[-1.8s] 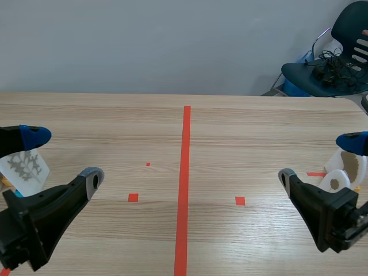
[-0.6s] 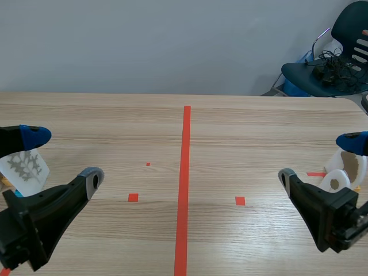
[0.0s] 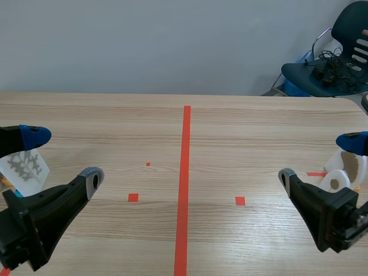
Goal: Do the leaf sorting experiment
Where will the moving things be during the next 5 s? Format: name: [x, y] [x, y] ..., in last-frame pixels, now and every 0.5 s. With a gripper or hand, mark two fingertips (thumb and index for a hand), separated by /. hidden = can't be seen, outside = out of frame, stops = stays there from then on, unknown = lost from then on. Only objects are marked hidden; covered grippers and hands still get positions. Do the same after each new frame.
white card with ivy leaf and blue clip: hidden hidden hidden [173, 181] [181, 177] [189, 175] [189, 175] [202, 176] [244, 181] [285, 186] [313, 192]
human hand: outside outside outside [165, 186]/[193, 177] [177, 192]/[213, 182] outside outside outside outside outside outside
robot's right gripper: [280, 167]/[336, 138] [280, 167]/[336, 138] [280, 167]/[336, 137] [280, 167]/[336, 137] [280, 166]/[336, 137] [273, 154]/[327, 126] [196, 182]/[237, 158] [169, 180]/[194, 168] [196, 161]/[200, 159] [296, 170]/[300, 169] [320, 194]/[324, 194]

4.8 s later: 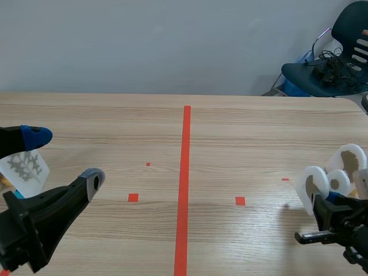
white card with ivy leaf and blue clip: [312, 190] [315, 196] [318, 201] [320, 205] [320, 205] [320, 205] [320, 205] [320, 205] [326, 206] [339, 209] [341, 211]
tall white card with narrow leaf: hidden hidden hidden [173, 197] [173, 197] [172, 198] [182, 181] [240, 163] [307, 180] [320, 195] [320, 195]
white card with small round leaf: [334, 191] [334, 191] [335, 191] [335, 191] [335, 191] [335, 191] [335, 191] [335, 191] [337, 192] [342, 192] [343, 192]
robot's right gripper: [316, 192]/[320, 192] [314, 198]/[335, 197] [304, 131]/[356, 118] [263, 144]/[319, 118] [180, 216]/[220, 178] [139, 219]/[167, 193] [162, 208]/[165, 205] [242, 160]/[246, 159] [297, 192]/[301, 192] [306, 198]/[320, 196] [308, 152]/[347, 147]

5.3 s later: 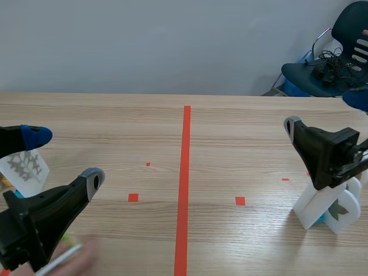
white card with leaf sprig and green clip: [59, 258] [197, 197] [197, 197] [197, 197] [197, 197] [208, 197] [118, 176] [75, 177] [50, 186] [36, 191] [36, 191]
human hand: [53, 247]/[85, 240] [175, 186]/[221, 197] outside outside outside outside outside outside outside outside outside
robot's left gripper: [51, 137]/[97, 168] [51, 137]/[97, 168] [62, 157]/[105, 191] [125, 188]/[156, 221] [175, 188]/[201, 214] [203, 191]/[204, 192] [128, 159]/[129, 159] [23, 184]/[23, 184] [21, 174]/[51, 173] [7, 64]/[57, 95] [45, 100]/[88, 131]
robot's right gripper: [288, 116]/[344, 93] [276, 137]/[336, 103] [276, 138]/[336, 104] [277, 136]/[337, 103] [277, 136]/[337, 103] [278, 135]/[338, 103] [278, 135]/[338, 103] [278, 135]/[338, 103] [278, 135]/[338, 103] [281, 132]/[343, 101] [282, 132]/[344, 101]

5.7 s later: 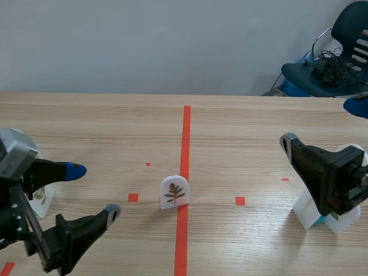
white card with lobed leaf and pink clip: [175, 192] [175, 192] [175, 193] [158, 195] [78, 192] [53, 204] stops
robot's left gripper: [85, 173]/[115, 205] [146, 178]/[175, 212] [175, 178]/[193, 192] [182, 188]/[183, 188] [68, 179]/[69, 179] [41, 187]/[60, 187] [54, 88]/[98, 120] [63, 99]/[105, 136] [63, 104]/[102, 146] stops
robot's right gripper: [282, 132]/[344, 101] [282, 132]/[344, 101] [282, 132]/[344, 101] [282, 132]/[344, 101] [282, 132]/[344, 101] [282, 132]/[344, 101] [283, 131]/[346, 100] [284, 130]/[347, 100] [254, 143]/[308, 117] [176, 173]/[223, 154] [135, 181]/[181, 162]

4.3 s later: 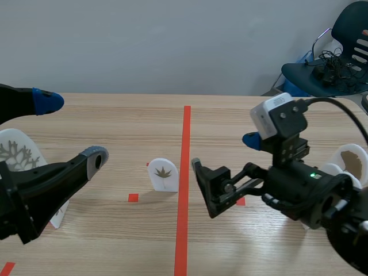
white card with ivy leaf and blue clip: hidden [341, 211] [341, 211] [341, 211] [341, 211] hidden hidden hidden [360, 218] stops
tall white card with narrow leaf: [320, 195] [319, 195] [319, 195] [319, 195] [319, 195] [330, 195] [344, 194] [349, 196] stops
white card with maple leaf: [164, 175] [164, 175] [179, 177] [200, 180] [222, 182] [260, 190] [300, 197] [313, 201] stops
robot's left gripper: [63, 104]/[102, 147] [63, 104]/[102, 147] [63, 104]/[102, 147] [63, 104]/[102, 147] [63, 104]/[102, 147] [62, 101]/[101, 142] [63, 101]/[101, 142] [62, 104]/[100, 144] [62, 106]/[100, 146] [62, 107]/[100, 146] [64, 136]/[100, 177]
robot's right gripper: [194, 158]/[243, 137] [143, 187]/[188, 166] [133, 177]/[176, 160] [160, 173]/[163, 172] [216, 169]/[220, 169] [246, 191]/[250, 190] [310, 195]/[314, 195] [301, 189]/[329, 188] [283, 114]/[325, 111] [243, 143]/[317, 113] [250, 111]/[326, 82]

